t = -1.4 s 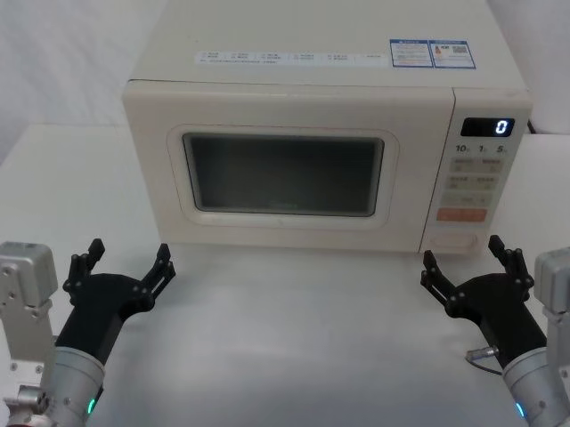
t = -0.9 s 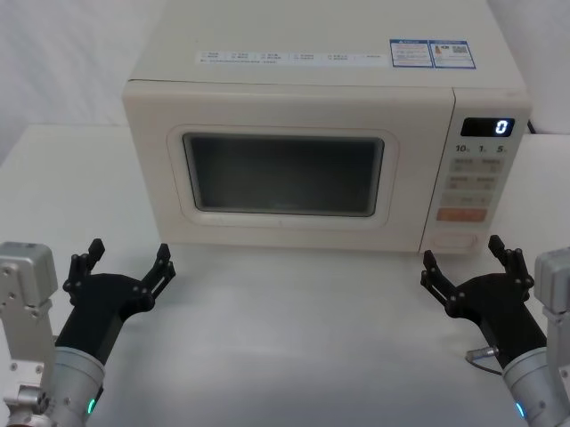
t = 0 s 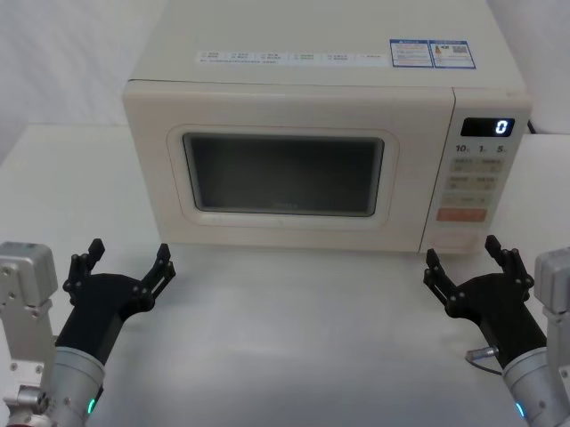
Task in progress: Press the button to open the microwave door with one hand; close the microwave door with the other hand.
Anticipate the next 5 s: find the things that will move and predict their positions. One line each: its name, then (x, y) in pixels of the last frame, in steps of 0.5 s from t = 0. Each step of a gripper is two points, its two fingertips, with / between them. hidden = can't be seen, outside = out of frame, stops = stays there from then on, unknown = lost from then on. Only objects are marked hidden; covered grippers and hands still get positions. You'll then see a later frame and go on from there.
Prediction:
right gripper: (432, 251)/(490, 238) (442, 248)/(483, 238) (452, 244)/(476, 239) (462, 241)/(469, 240) (450, 245)/(457, 244) (442, 248)/(449, 247) (447, 245)/(454, 244) (449, 240)/(456, 239) (449, 238)/(456, 237) (449, 235)/(457, 235) (450, 233)/(458, 233)

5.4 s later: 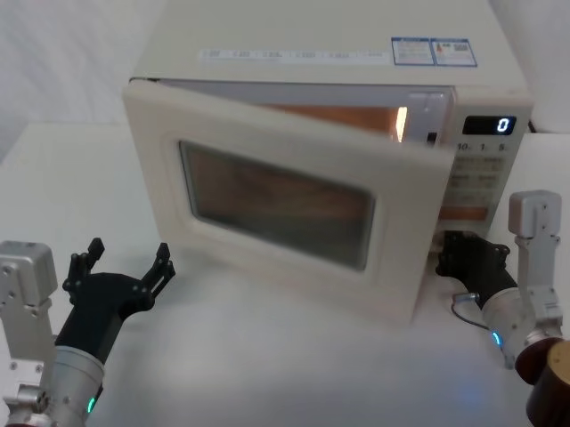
cream microwave door: (291, 197) (230, 262) (193, 258) (188, 257) stops
left gripper: (99, 240)/(163, 245) (99, 239)/(163, 244) (99, 240)/(163, 244) (99, 239)/(163, 244) (99, 239)/(163, 244) (99, 240)/(163, 245) (99, 241)/(163, 246) (99, 241)/(163, 246) (99, 241)/(163, 246) (107, 242)/(154, 245) (115, 242)/(146, 245)
right gripper: (448, 231)/(456, 231) (453, 231)/(461, 231) (459, 239)/(466, 238) (477, 235)/(484, 233) (542, 218)/(550, 216) (540, 213)/(554, 210) (533, 210)/(561, 205) (523, 212)/(567, 204) stops

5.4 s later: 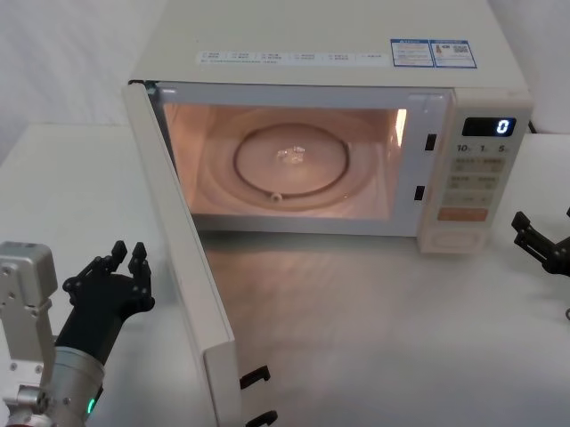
cream microwave door: (188, 257) (188, 257) (188, 257) (188, 257) (199, 259) (233, 252) (266, 231) (280, 207) (291, 186) (291, 175) (290, 170)
left gripper: (122, 243)/(139, 245) (95, 237)/(107, 239) (68, 231)/(76, 233) (72, 212)/(79, 215) (134, 205)/(141, 209) (194, 203)/(201, 208) (255, 187)/(261, 192) (319, 168)/(324, 173) (375, 149)/(381, 154) (396, 137)/(402, 141) (403, 134)/(408, 138)

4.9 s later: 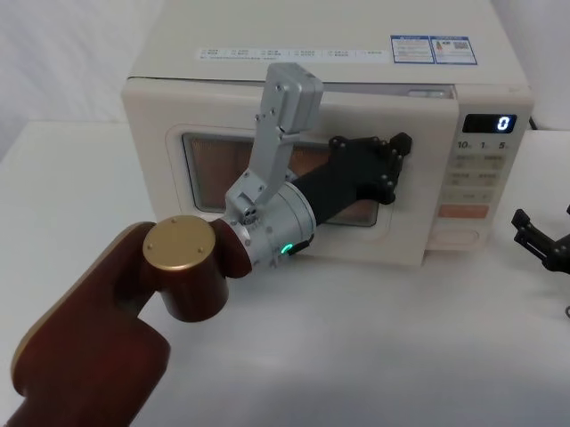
left gripper: (403, 134)/(409, 139) (401, 131)/(406, 135) (398, 127)/(404, 131) (392, 130)/(397, 134) (368, 159)/(374, 162) (344, 187)/(350, 190) (220, 195)/(227, 196) (110, 215)/(117, 216) (94, 225)/(101, 226) (101, 228)/(108, 228) (96, 227)/(115, 228)

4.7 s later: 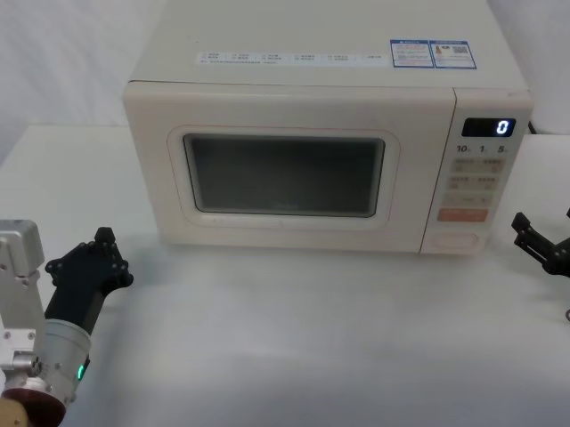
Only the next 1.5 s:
left gripper: (102, 229)/(109, 230) (93, 227)/(120, 227) (83, 225)/(130, 225) (75, 226)/(137, 226)

